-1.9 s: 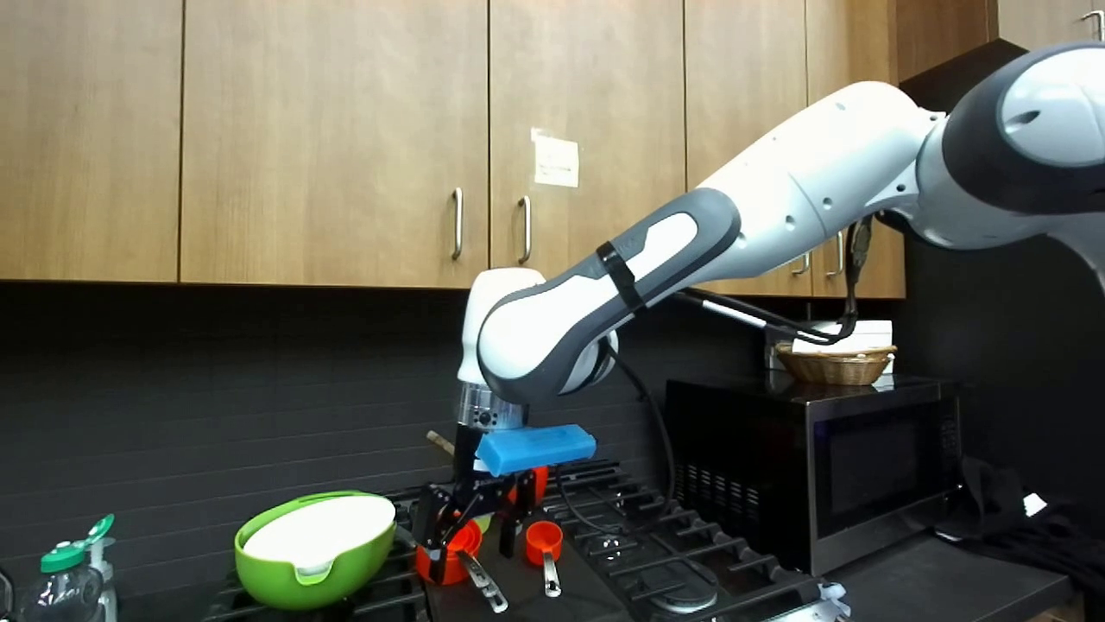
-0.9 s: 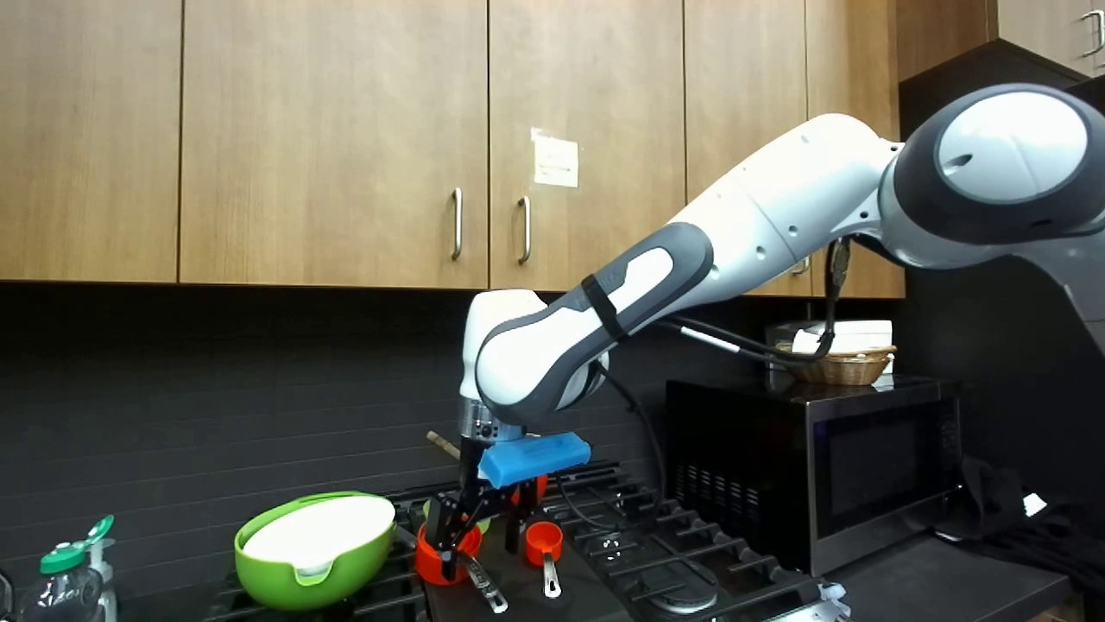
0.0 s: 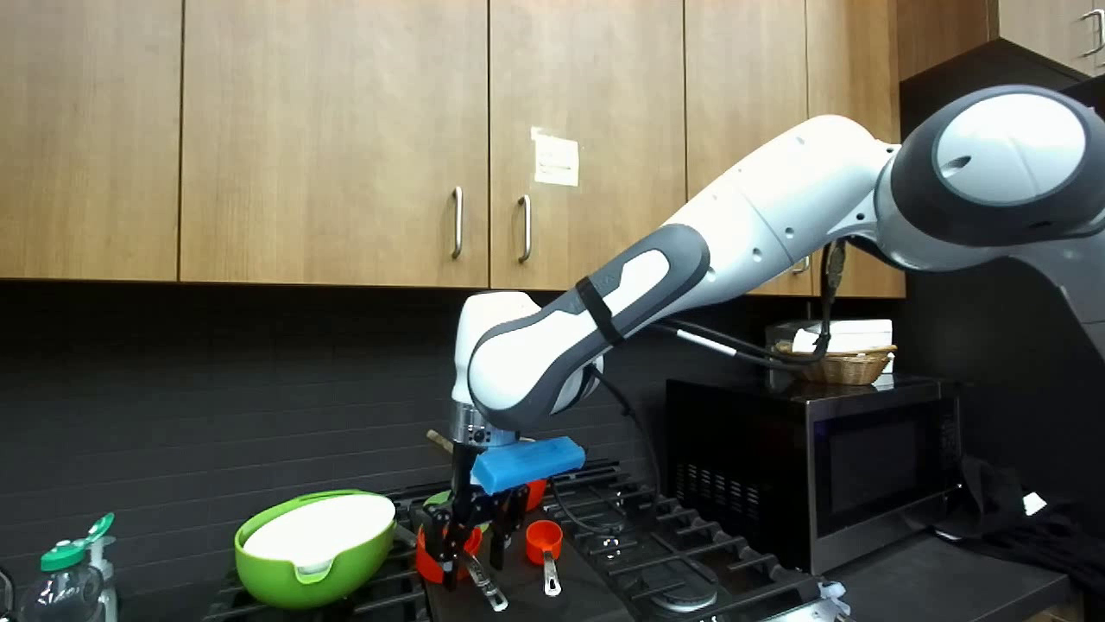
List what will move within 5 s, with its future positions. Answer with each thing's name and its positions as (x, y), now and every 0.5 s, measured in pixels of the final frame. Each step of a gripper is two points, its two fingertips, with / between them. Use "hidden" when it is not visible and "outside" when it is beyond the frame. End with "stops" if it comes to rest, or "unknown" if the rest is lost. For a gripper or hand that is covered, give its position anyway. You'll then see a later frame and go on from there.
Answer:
gripper: (495, 566)/(453, 584) (493, 569)/(459, 584) (488, 573)/(466, 583) (484, 572)/(471, 578) (474, 546)/(469, 547) (478, 555)/(456, 563) (497, 559)/(443, 579) (500, 562)/(445, 583) (494, 576)/(457, 591) stops

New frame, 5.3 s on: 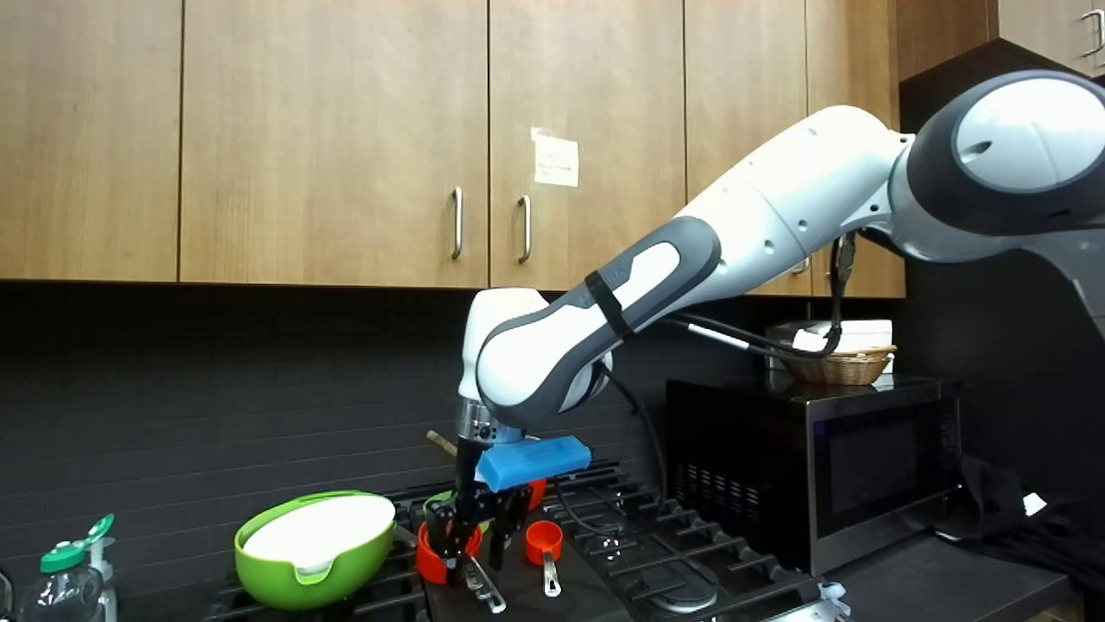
gripper: (494, 565)/(456, 580) (490, 576)/(450, 593) (477, 580)/(447, 592) (464, 583)/(462, 584) (477, 568)/(452, 577) (483, 527)/(427, 545) (474, 535)/(408, 556) (497, 554)/(433, 576) (498, 562)/(440, 583) (488, 564)/(440, 581) (473, 557)/(420, 576)

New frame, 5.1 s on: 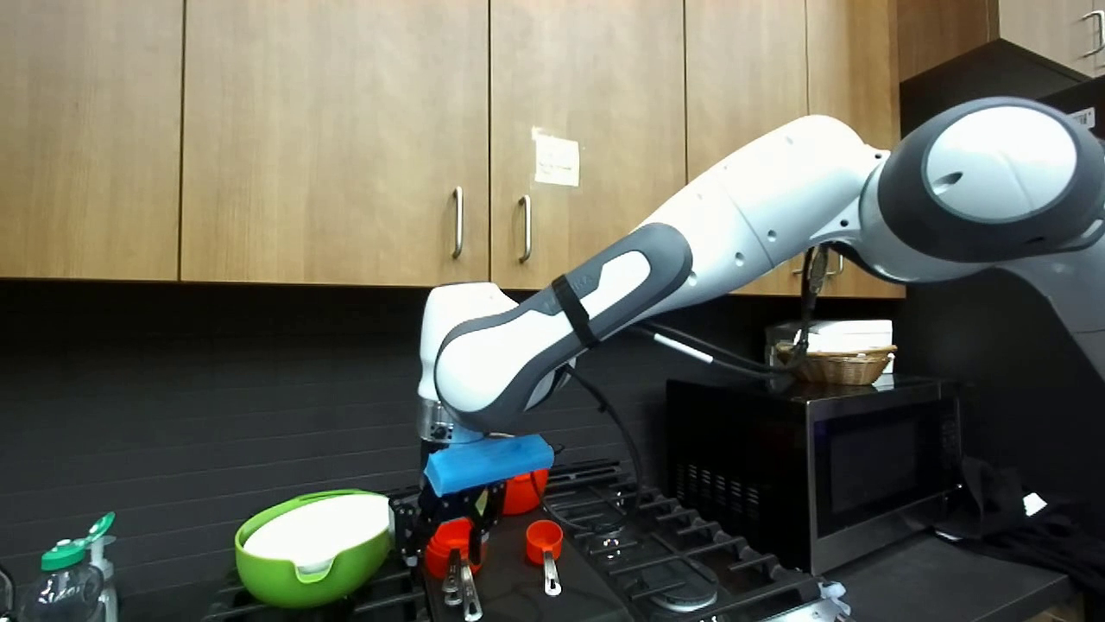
small red measuring cup: (456, 548) (456, 548) (444, 546) (445, 541) (463, 525) (481, 509) (498, 501) (510, 514) (512, 533) (513, 542) (513, 543)
gripper: (473, 559)/(421, 578) (473, 573)/(427, 591) (461, 578)/(446, 584) (465, 571)/(451, 576) (465, 527)/(452, 531) (482, 516)/(469, 520) (521, 539)/(508, 544) (529, 547)/(516, 552) (544, 543)/(501, 559) (536, 519)/(476, 537) (514, 519)/(451, 539)

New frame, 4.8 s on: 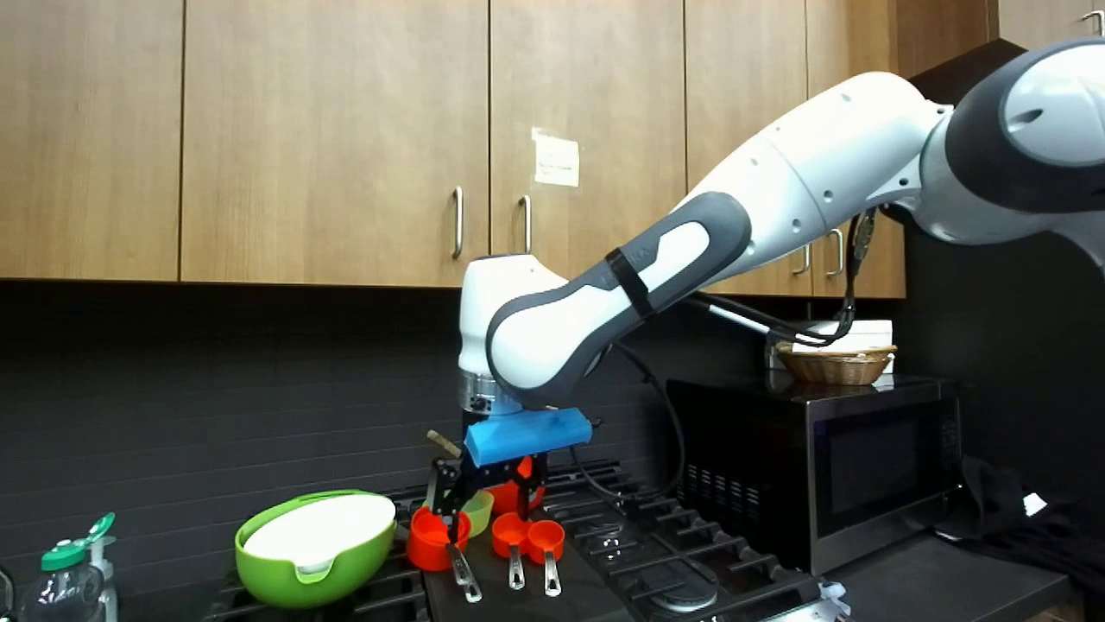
gripper: (520, 517)/(458, 536) (509, 527)/(445, 546) (499, 558)/(434, 580) (493, 561)/(430, 584) (491, 545)/(431, 562) (487, 550)/(428, 568) (479, 553)/(421, 572) (492, 550)/(438, 569) (482, 550)/(454, 559) (472, 553)/(463, 556) (471, 543)/(463, 546)

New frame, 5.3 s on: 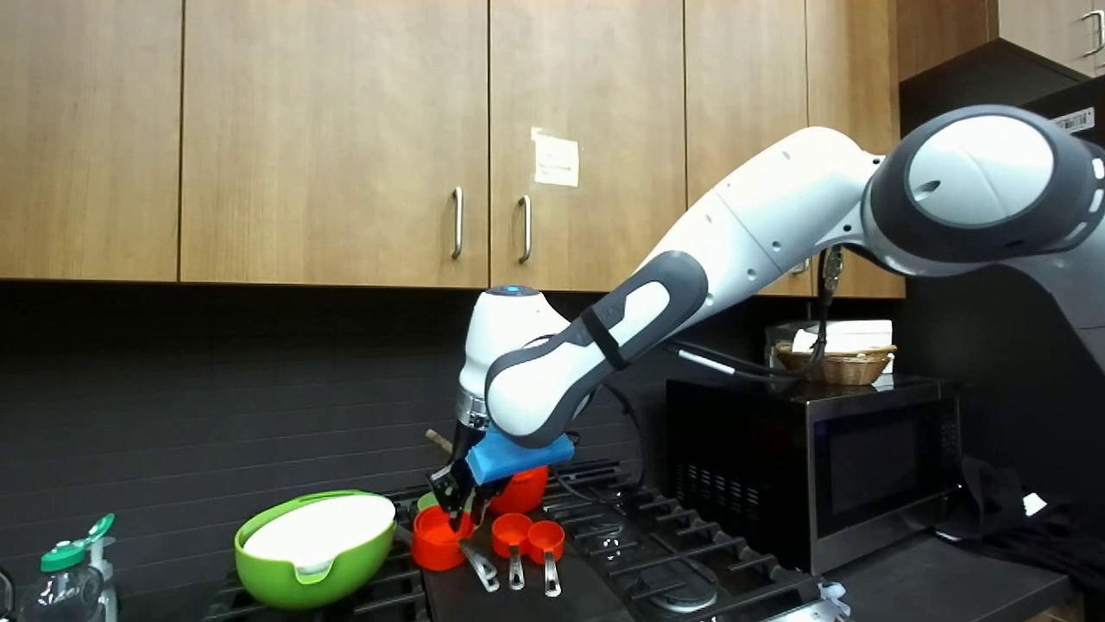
gripper: (474, 519)/(457, 525) (478, 501)/(448, 510) (495, 549)/(449, 565) (493, 584)/(469, 593) (498, 584)/(469, 596) (502, 553)/(446, 573) (497, 540)/(439, 559) (499, 541)/(443, 560) (492, 535)/(451, 547) (497, 535)/(445, 550) (491, 549)/(445, 564)

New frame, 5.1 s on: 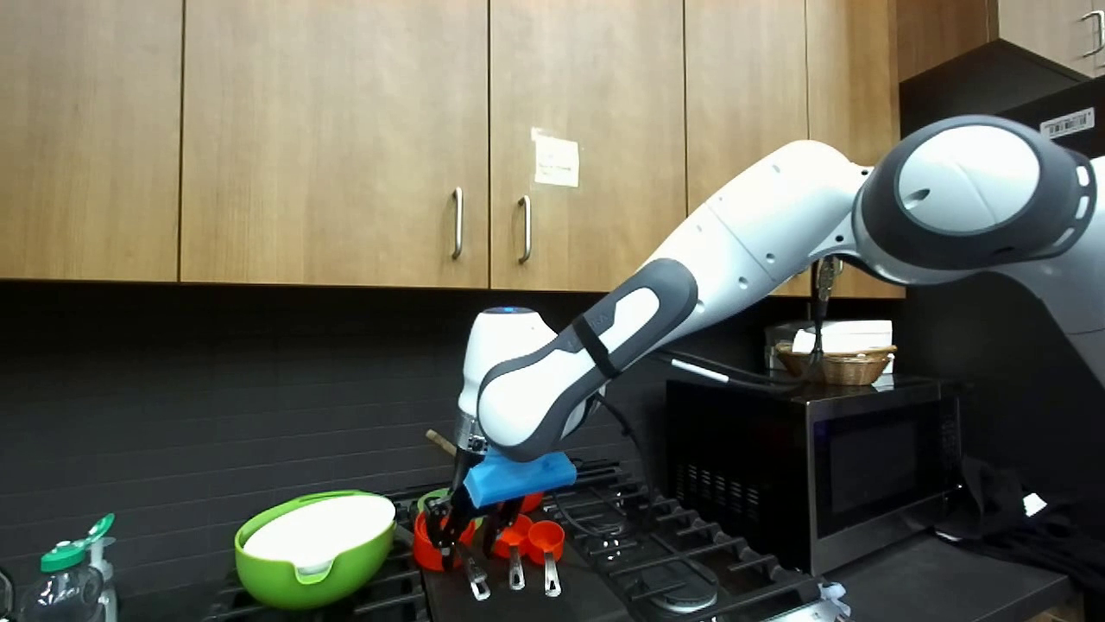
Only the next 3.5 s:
medium red measuring cup: (449, 541) (449, 541) (451, 527) (465, 521) (487, 525) (506, 535) (513, 566) (513, 581)
gripper: (487, 553)/(449, 564) (474, 561)/(463, 564) (473, 550)/(462, 553) (483, 526)/(473, 529) (513, 538)/(502, 541) (537, 555)/(526, 560) (551, 587)/(540, 594) (551, 598)/(540, 605)

